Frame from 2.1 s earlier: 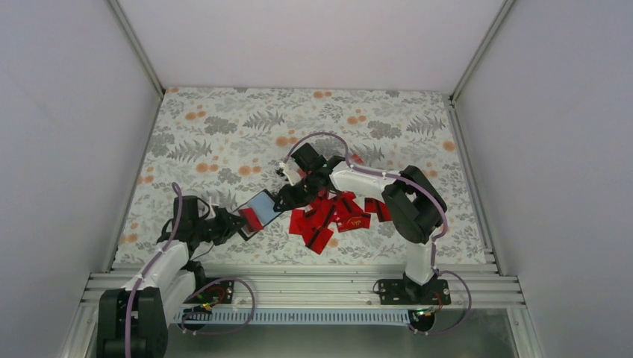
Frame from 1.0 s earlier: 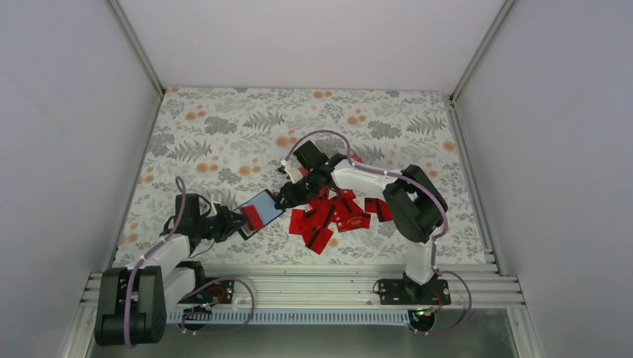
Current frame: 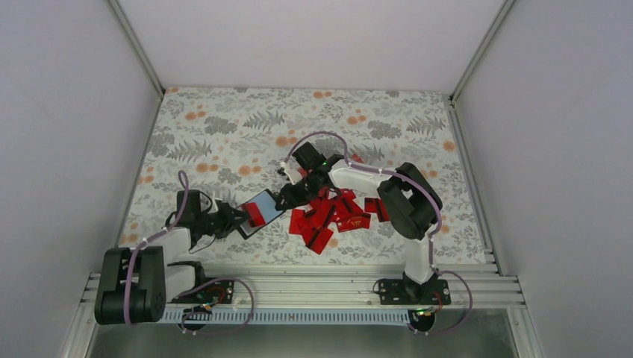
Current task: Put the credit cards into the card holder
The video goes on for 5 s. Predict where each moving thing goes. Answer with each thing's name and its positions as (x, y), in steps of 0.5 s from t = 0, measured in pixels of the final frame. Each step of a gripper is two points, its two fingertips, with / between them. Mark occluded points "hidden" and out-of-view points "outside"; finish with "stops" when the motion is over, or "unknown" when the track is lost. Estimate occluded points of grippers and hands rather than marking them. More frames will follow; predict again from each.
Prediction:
red credit card: (253, 215) (253, 212) (253, 210) (252, 209) (252, 209) (252, 208) (253, 206) (255, 204) (259, 203) stops
robot's left gripper: (248, 215)/(248, 215) (248, 212)/(248, 212) (248, 211)/(248, 211) (247, 209)/(247, 208) (246, 209)/(246, 209) (246, 209)/(246, 208) (248, 206)/(248, 206) (250, 206)/(250, 205) (254, 204)/(254, 204) (257, 202)/(258, 201) (255, 203)/(258, 200)

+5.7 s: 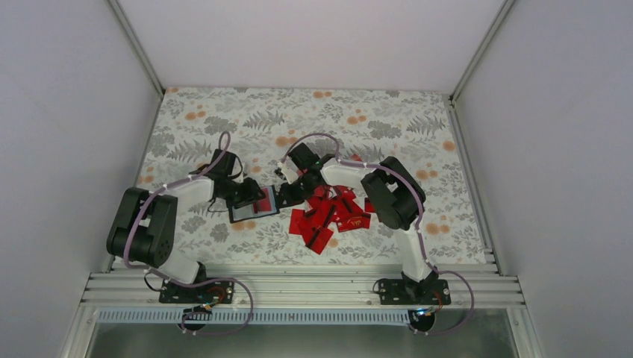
robot's left gripper: (254, 201)/(265, 196) (255, 200)/(271, 195) (254, 205)/(273, 196) (254, 206)/(273, 196) (242, 203)/(264, 194) (238, 209)/(250, 206) (242, 208)/(249, 207) (248, 208)/(253, 207) stops
robot's right gripper: (277, 207)/(279, 206) (275, 205)/(277, 204) (275, 206)/(278, 205) (275, 205)/(277, 205) (276, 204)/(283, 202) (264, 202)/(270, 202) stops

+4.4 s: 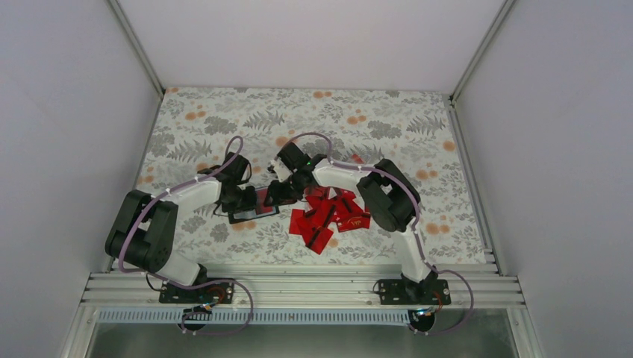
red credit card: (263, 202) (262, 202) (258, 202) (252, 203) (247, 204) stops
robot's left gripper: (249, 208)/(254, 207) (249, 208)/(254, 207) (249, 208)/(254, 207) (251, 209)/(256, 207) (238, 208)/(244, 206) (215, 187)/(224, 183) (233, 169)/(243, 167) (297, 196)/(308, 199) (316, 195)/(327, 199) (319, 200)/(330, 203) (320, 201)/(331, 205)
robot's right gripper: (265, 205)/(273, 205) (264, 206)/(272, 206) (260, 203)/(267, 203) (255, 205)/(262, 204) (243, 204)/(249, 204) (227, 193)/(233, 192) (294, 163)/(303, 163) (329, 207)/(338, 211) (328, 212)/(334, 215) (327, 217)/(331, 220) (324, 218)/(328, 221)

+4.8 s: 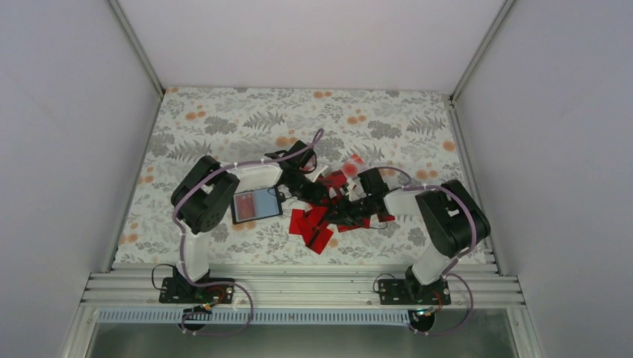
red credit card: (318, 214) (317, 214) (316, 213) (315, 212) (315, 211) (316, 209) (318, 207) (318, 205) (320, 201) (322, 193) (320, 192)
robot's left gripper: (321, 202)/(331, 205) (317, 197)/(330, 202) (320, 202)/(331, 206) (322, 203)/(330, 206) (318, 198)/(330, 203) (299, 201)/(311, 205) (303, 211)/(314, 214) (304, 212)/(314, 214) (306, 211)/(313, 213) (312, 205)/(318, 206) (319, 210)/(323, 211)

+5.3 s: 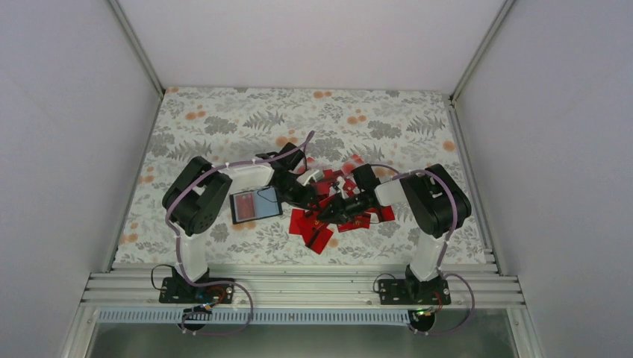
red credit card: (319, 192) (305, 192) (285, 195) (242, 211) (240, 216) (240, 210) (240, 207) (243, 207) stops
robot's left gripper: (318, 210)/(320, 210) (317, 202)/(317, 203) (278, 204)/(278, 204) (240, 219)/(241, 219) (242, 223)/(242, 222) (242, 217)/(243, 216) (241, 216)/(241, 216) (243, 214)/(244, 214) stops
robot's right gripper: (318, 219)/(320, 221) (323, 213)/(327, 215) (320, 188)/(326, 190) (283, 215)/(289, 214) (280, 217)/(285, 217) (276, 206)/(281, 206) (282, 201)/(287, 201) (288, 199)/(293, 200) (292, 199)/(296, 200) stops

